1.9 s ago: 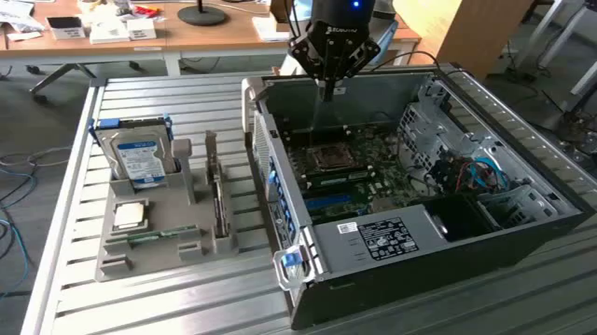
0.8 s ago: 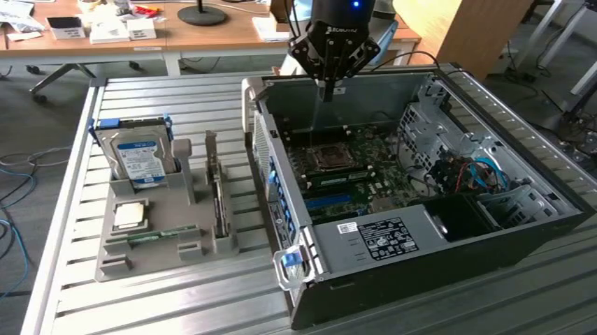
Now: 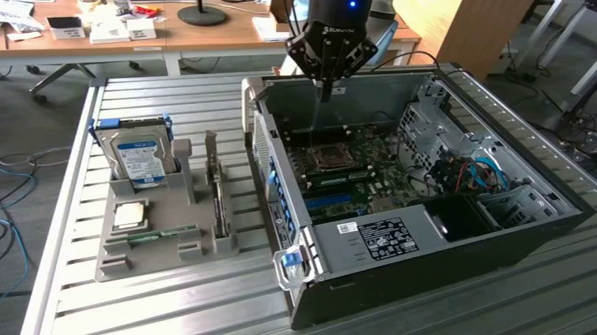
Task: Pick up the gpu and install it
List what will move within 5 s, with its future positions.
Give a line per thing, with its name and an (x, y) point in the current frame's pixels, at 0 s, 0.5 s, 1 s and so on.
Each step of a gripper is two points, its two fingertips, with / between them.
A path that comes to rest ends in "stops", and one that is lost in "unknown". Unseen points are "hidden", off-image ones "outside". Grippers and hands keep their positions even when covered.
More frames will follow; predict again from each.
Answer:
gripper: (322, 98)/(322, 98) (320, 98)/(320, 99) (317, 99)/(317, 99) (314, 99)/(313, 99) (311, 99)/(311, 99) (308, 100)/(308, 100) (306, 100)/(306, 100) (303, 100)/(303, 100) (301, 100)/(300, 100) (298, 101)/(297, 101) (294, 101)/(293, 101)

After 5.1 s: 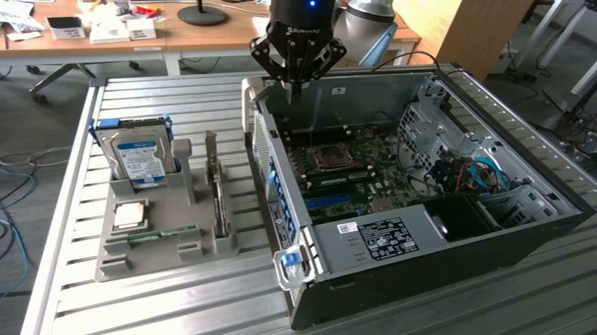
gripper: (293, 101)/(293, 101) (292, 101)/(292, 101) (291, 101)/(291, 101) (289, 102)/(289, 102) (286, 102)/(286, 102) (282, 102)/(282, 102) (278, 103)/(278, 103) (278, 103)/(277, 103) (278, 103)/(277, 103) (276, 103)/(275, 103) (271, 103)/(271, 103)

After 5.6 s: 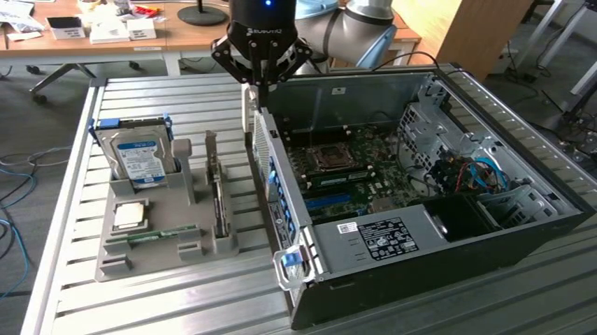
gripper: (262, 104)/(262, 104) (255, 105)/(255, 105) (251, 105)/(251, 105) (248, 105)/(247, 105) (244, 106)/(243, 106) (243, 106)/(242, 106) (243, 106)/(242, 106) (241, 106)/(241, 106) (237, 106)/(237, 106) (233, 107)/(233, 107) (229, 107)/(229, 107)

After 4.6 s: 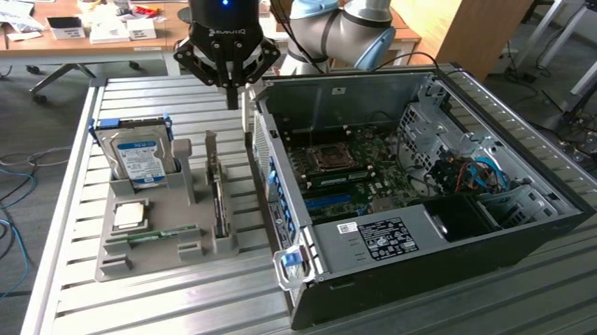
gripper: (233, 107)/(232, 107) (228, 107)/(228, 107) (225, 107)/(225, 108) (221, 108)/(221, 108) (216, 108)/(216, 108) (211, 109)/(211, 109) (211, 109)/(211, 109) (211, 111)/(210, 111) (211, 116)/(211, 116) (212, 123)/(211, 123) (212, 127)/(211, 127)

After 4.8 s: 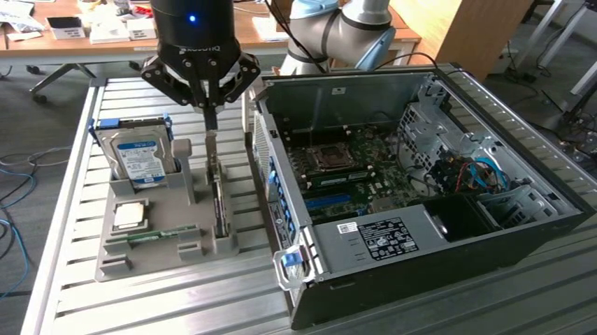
gripper: (212, 126)/(211, 126) (211, 128)/(210, 128) (209, 131)/(209, 131) (207, 134)/(207, 134) (207, 134)/(207, 134) (207, 134)/(207, 134) (207, 134)/(206, 134) (215, 133)/(199, 134) stops

